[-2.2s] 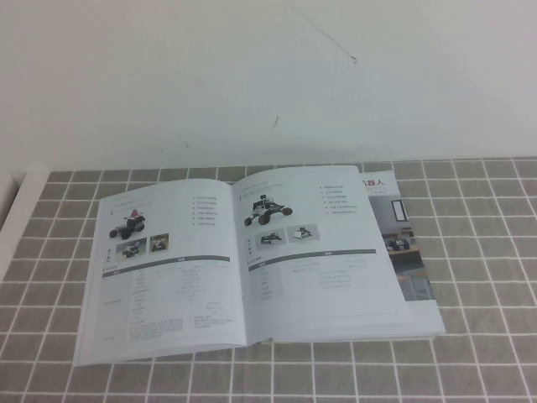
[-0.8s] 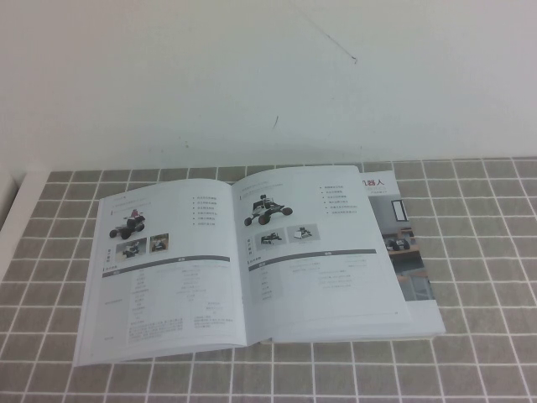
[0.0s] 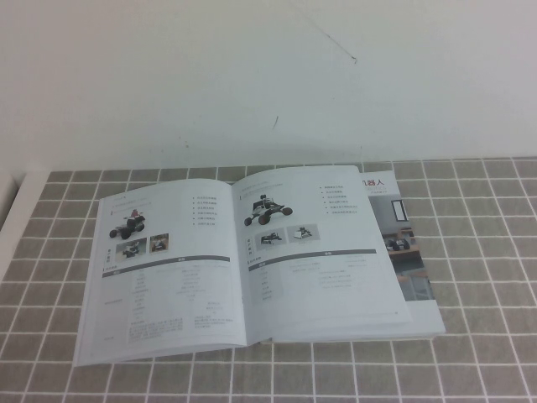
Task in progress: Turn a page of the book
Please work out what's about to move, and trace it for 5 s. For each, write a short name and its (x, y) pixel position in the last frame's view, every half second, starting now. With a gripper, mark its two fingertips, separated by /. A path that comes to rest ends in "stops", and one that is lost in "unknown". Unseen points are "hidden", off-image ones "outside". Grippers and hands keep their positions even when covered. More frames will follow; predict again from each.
printed book page: (312, 251) (312, 251) (312, 251) (312, 251) (312, 251) (312, 251) (312, 251) (312, 251) (312, 251) (312, 251) (306, 241)
robot's left gripper: outside outside outside outside outside outside (101, 291)/(101, 291) (158, 276)/(158, 276) (173, 310)/(173, 310) (175, 315)/(175, 315) (175, 316)/(175, 316)
robot's right gripper: outside outside outside outside outside outside (525, 268)/(525, 268) (401, 268)/(420, 263) (371, 259)/(389, 255) (375, 267)/(393, 263) (370, 274)/(388, 272)

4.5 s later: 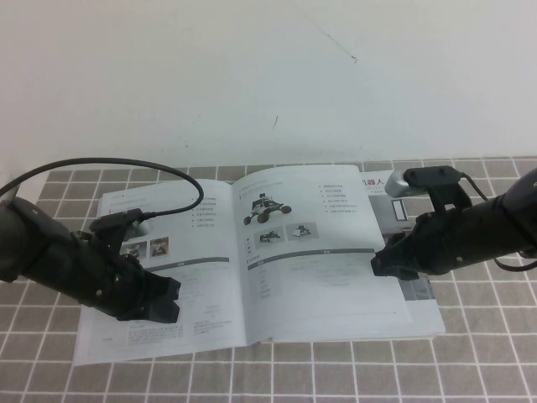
printed book page: (312, 251) (306, 241) (301, 231) (286, 219) (267, 211) (252, 216) (231, 220) (219, 221) (193, 239) (173, 255) (167, 264)
robot's left gripper: (175, 315)/(175, 315) (175, 316)/(175, 316) (175, 316)/(175, 316) (175, 316)/(175, 316) (175, 316)/(175, 316) (179, 313)/(179, 313) (185, 309)/(185, 309) (179, 92)/(179, 92) (223, 162)/(223, 162) (169, 201)/(169, 201) (176, 254)/(176, 254)
robot's right gripper: (375, 267)/(393, 263) (370, 274)/(388, 272) (360, 262)/(377, 260) (321, 220)/(335, 220) (299, 213)/(307, 209) (264, 220)/(272, 213) (219, 218)/(227, 208) (215, 229)/(223, 217) (215, 237)/(223, 225) (243, 238)/(254, 225) (303, 274)/(317, 263)

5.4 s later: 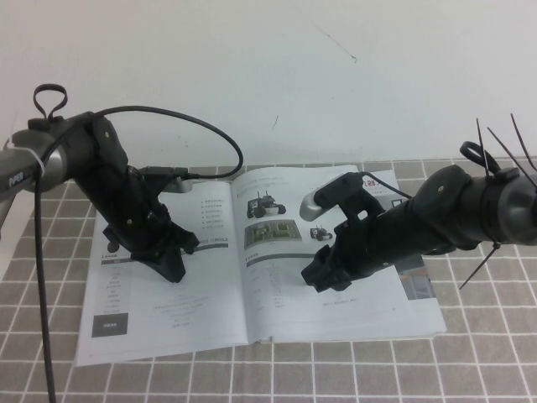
robot's left gripper: (181, 276)/(181, 276) (172, 212)/(172, 212) (98, 109)/(98, 109) (26, 275)/(26, 275) outside (29, 355)/(29, 355) outside outside outside stops
robot's right gripper: (309, 281)/(322, 270) (313, 190)/(328, 175) (444, 105)/(445, 104) outside outside outside outside outside outside outside outside

